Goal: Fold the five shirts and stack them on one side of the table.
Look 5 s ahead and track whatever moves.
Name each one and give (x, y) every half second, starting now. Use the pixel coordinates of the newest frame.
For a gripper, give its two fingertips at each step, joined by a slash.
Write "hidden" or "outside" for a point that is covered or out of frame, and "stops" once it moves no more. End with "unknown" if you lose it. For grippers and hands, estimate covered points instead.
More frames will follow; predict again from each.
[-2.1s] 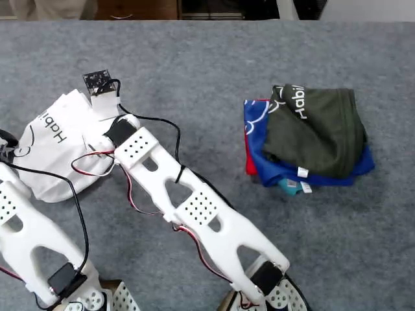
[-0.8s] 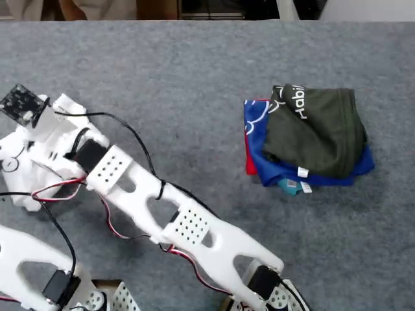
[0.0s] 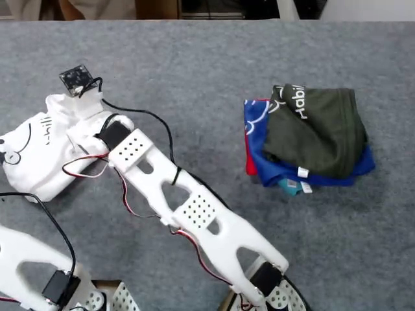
white printed shirt: (56, 149) (53, 151) (51, 154) (51, 153) (53, 151) (57, 148) (58, 148) (60, 149) (62, 150) (71, 151) (106, 156)
left gripper: outside outside outside outside outside (16, 149)/(9, 159) (70, 114)/(46, 129) (91, 117)/(62, 127) (94, 126)/(74, 130) (99, 133)/(93, 135) (144, 152)/(139, 153)
right gripper: (74, 144)/(83, 133) (71, 153)/(83, 138) (68, 162)/(83, 143) (71, 162)/(85, 142) (79, 153)/(93, 134) (102, 130)/(116, 115) (150, 101)/(165, 87) (174, 90)/(188, 79) (184, 85)/(199, 75) (192, 79)/(208, 70) (211, 65)/(229, 56)

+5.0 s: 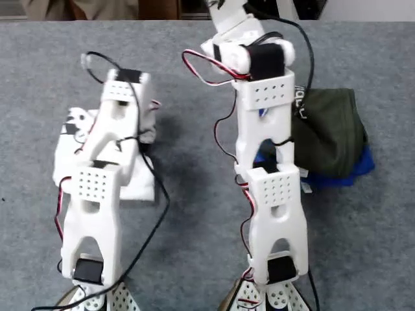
white printed shirt: (106, 156) (130, 172) (127, 167) (125, 162) (122, 157) (121, 154) (121, 153) (122, 149) stops
left gripper: (144, 152)/(139, 153) (174, 172)/(169, 174) (144, 156)/(139, 158) (113, 140)/(109, 141) (95, 116)/(86, 122) (91, 91)/(73, 103) (89, 122)/(82, 127) (82, 120)/(77, 125) (60, 116)/(55, 119) (76, 152)/(70, 154) (78, 159)/(72, 161)
right gripper: (211, 65)/(229, 56) (230, 58)/(249, 51) (222, 62)/(240, 53) (214, 65)/(232, 56) (191, 77)/(209, 66) (140, 115)/(159, 104) (145, 128)/(165, 124) (154, 124)/(171, 118) (145, 131)/(165, 125) (143, 157)/(164, 154) (157, 174)/(169, 162)

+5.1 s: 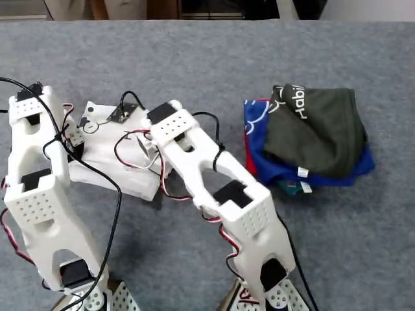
white printed shirt: (120, 150) (120, 150) (120, 150) (120, 150) (120, 150) (121, 148) (122, 146) (132, 136) (177, 96) (249, 79) (321, 61)
left gripper: (78, 159)/(72, 161) (69, 152)/(64, 155) outside outside outside outside outside outside outside outside outside
right gripper: (161, 176)/(171, 163) (165, 177)/(172, 159) (144, 219)/(159, 194) (142, 220)/(158, 191) (130, 210)/(146, 181) (125, 195)/(135, 177) (123, 179)/(128, 170) (135, 154)/(140, 147) (196, 98)/(202, 92) (260, 84)/(267, 80) (325, 70)/(332, 68)

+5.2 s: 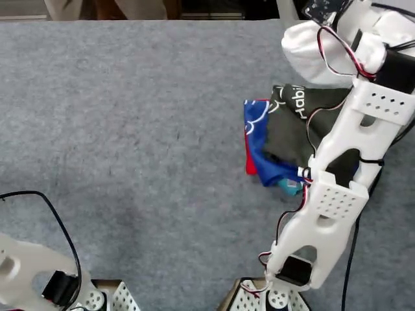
white printed shirt: (350, 54) (349, 60) (349, 63) (342, 71) (335, 79) (324, 93) (317, 116) (319, 125) (319, 127) stops
left gripper: outside outside outside outside outside outside outside outside outside (69, 159)/(56, 166) (92, 215)/(86, 218)
right gripper: (351, 65)/(358, 64) (349, 71)/(356, 70) (348, 75)/(355, 74) (340, 81)/(348, 79) (333, 86)/(340, 85) (326, 101)/(333, 99) (317, 132)/(324, 131) (317, 157)/(330, 152) (291, 176)/(308, 164) (258, 192)/(278, 175) (240, 225)/(252, 214)

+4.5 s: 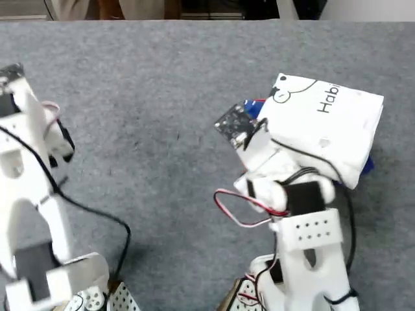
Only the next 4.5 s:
left gripper: (69, 159)/(56, 166) (92, 215)/(86, 218) (96, 235)/(90, 239) stops
right gripper: (258, 192)/(278, 175) (240, 225)/(252, 214) (244, 242)/(253, 236) (254, 240)/(263, 235) stops

